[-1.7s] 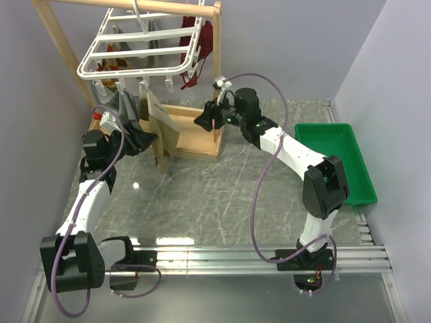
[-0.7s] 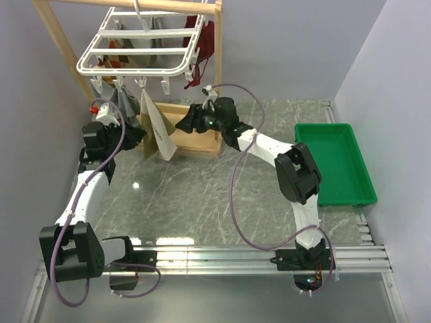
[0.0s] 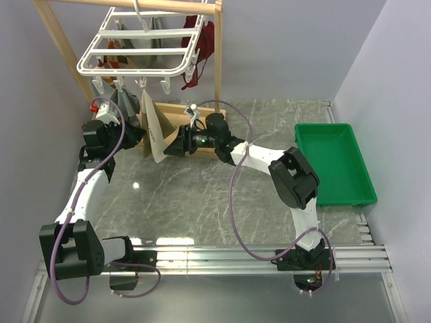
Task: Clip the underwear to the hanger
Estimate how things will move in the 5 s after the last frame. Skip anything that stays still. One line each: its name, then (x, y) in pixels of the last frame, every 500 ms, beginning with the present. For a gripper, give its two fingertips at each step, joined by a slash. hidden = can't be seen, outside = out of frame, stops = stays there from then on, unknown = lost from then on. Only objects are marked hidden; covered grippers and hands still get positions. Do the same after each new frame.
olive underwear with white waistband: (156, 125) (156, 125) (157, 125) (159, 127) (163, 130) (165, 134) (161, 130) (160, 126) (157, 125) (158, 125) (162, 128)
robot's left gripper: (143, 131)/(145, 131) (143, 132)/(145, 131) (143, 132)/(145, 131) (143, 132)/(145, 132) (136, 132)/(143, 130) (160, 148)/(161, 147) (179, 136)/(180, 136) (165, 134)/(168, 132) (153, 137)/(157, 135) (147, 135)/(153, 133) (143, 130)/(151, 133)
robot's right gripper: (164, 151)/(170, 149) (163, 145)/(167, 145) (168, 143)/(174, 144) (170, 147)/(170, 147) (178, 137)/(178, 137) (182, 143)/(182, 143) (163, 165)/(163, 165) (175, 155)/(175, 155) (175, 149)/(175, 149) (168, 158)/(173, 146) (188, 130)/(196, 118)

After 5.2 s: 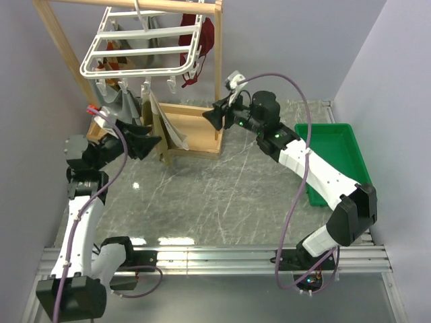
olive underwear with white waistband: (163, 127) (162, 127) (164, 127) (164, 128) (161, 128) (151, 127) (150, 126) stops
white plastic clip hanger: (143, 40) (143, 40) (143, 40) (143, 40) (140, 42) (138, 44) (137, 44) (136, 44) stops
robot's left gripper: (151, 128)/(160, 136) (182, 117)/(194, 128) (179, 98)/(193, 108) (174, 87)/(187, 93) (175, 86)/(189, 91) (165, 80)/(181, 82) (166, 77)/(182, 80) (170, 78)/(183, 80) (175, 76)/(175, 76) (175, 73)/(175, 73) (176, 72)/(177, 72)
robot's right gripper: (202, 114)/(211, 106) (198, 80)/(206, 75) (188, 81)/(197, 76) (188, 75)/(190, 73) (179, 86)/(182, 84) (179, 89)/(182, 86) (177, 90)/(179, 87) (177, 92)/(179, 89) (174, 100)/(182, 91) (191, 145)/(197, 137) (169, 162)/(174, 150)

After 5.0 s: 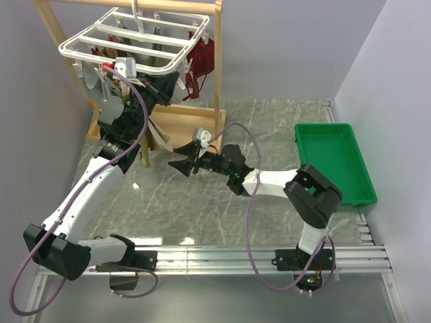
olive underwear with white waistband: (147, 126) (150, 123) (148, 124) (162, 127) (159, 127) (164, 120) (161, 120) (167, 116) (169, 118) (168, 121) (171, 122)
robot's left gripper: (176, 72)/(177, 72) (176, 72)/(177, 72) (175, 72)/(175, 72) (171, 76)/(171, 76) (171, 78)/(172, 79) (171, 80)/(171, 80) (171, 83)/(171, 83) (177, 89)/(178, 90) stops
robot's right gripper: (169, 161)/(174, 150) (167, 152)/(176, 142) (161, 144)/(161, 144) (175, 115)/(175, 115) (175, 111)/(175, 111) (174, 94)/(174, 94) (174, 99)/(174, 99) (173, 92)/(173, 92) (173, 95)/(173, 95) (173, 97)/(173, 97) (176, 101)/(176, 101)

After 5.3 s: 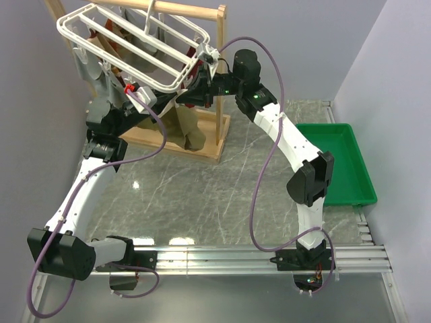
olive underwear with white waistband: (173, 123) (169, 122) (166, 123) (166, 124) (165, 126) (165, 128) (166, 131) (165, 132) (161, 134) (155, 134) (149, 128)
robot's right gripper: (175, 100)/(175, 100) (177, 104)/(177, 104) (176, 106)/(176, 106) (175, 112)/(175, 112) (174, 111)/(174, 111) (173, 111)/(173, 111) (170, 116)/(170, 116) (187, 128)/(187, 128) (182, 142)/(182, 142) (182, 143)/(187, 135) (184, 122)/(191, 109)

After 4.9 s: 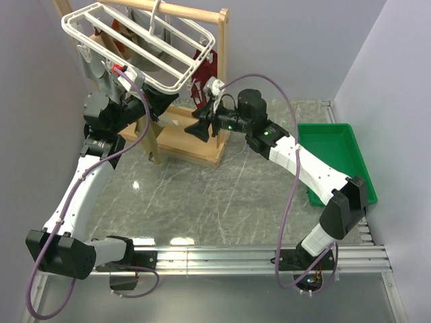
olive underwear with white waistband: (151, 128) (159, 127) (166, 128) (153, 136) (176, 134) (158, 134) (174, 135) (175, 136) (175, 136) (170, 135) (170, 135)
white plastic clip hanger: (139, 46) (151, 45) (163, 44) (160, 44) (164, 44) (159, 44) (161, 44) (162, 44) (161, 44) stops
robot's left gripper: (178, 93)/(178, 93) (174, 99)/(181, 105) (168, 115)/(180, 127) (180, 109)/(197, 123) (184, 95)/(202, 108) (183, 85)/(202, 98) (189, 82)/(204, 91) (199, 88)/(202, 90) (199, 86)/(202, 88) (196, 84)/(200, 86) (196, 85)/(199, 87)
robot's right gripper: (185, 129)/(192, 116) (178, 108)/(188, 94) (191, 103)/(200, 90) (197, 92)/(208, 79) (195, 83)/(202, 69) (195, 80)/(196, 77) (194, 81)/(196, 78) (194, 86)/(199, 74) (205, 73)/(208, 69) (207, 81)/(213, 80) (201, 83)/(207, 83)

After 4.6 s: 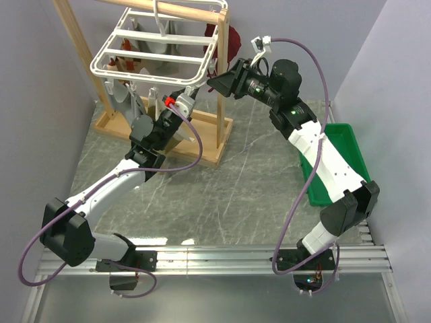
olive underwear with white waistband: (168, 135) (171, 135) (168, 135) (164, 135) (163, 133) (161, 133) (159, 133) (159, 133) (160, 133) stops
robot's left gripper: (196, 84)/(199, 86) (196, 85)/(199, 87) (193, 85)/(201, 91) (178, 101)/(192, 113) (190, 106)/(201, 116) (181, 89)/(194, 99) (184, 86)/(193, 93) (191, 91)/(193, 93) stops
robot's right gripper: (207, 81)/(213, 80) (201, 82)/(207, 83) (203, 81)/(203, 81) (203, 79)/(203, 79) (194, 78)/(194, 78) (193, 80)/(193, 80) (192, 81)/(192, 81) (192, 87)/(197, 84) (193, 90)/(199, 87) (188, 84)/(195, 81) (189, 85)/(193, 83)

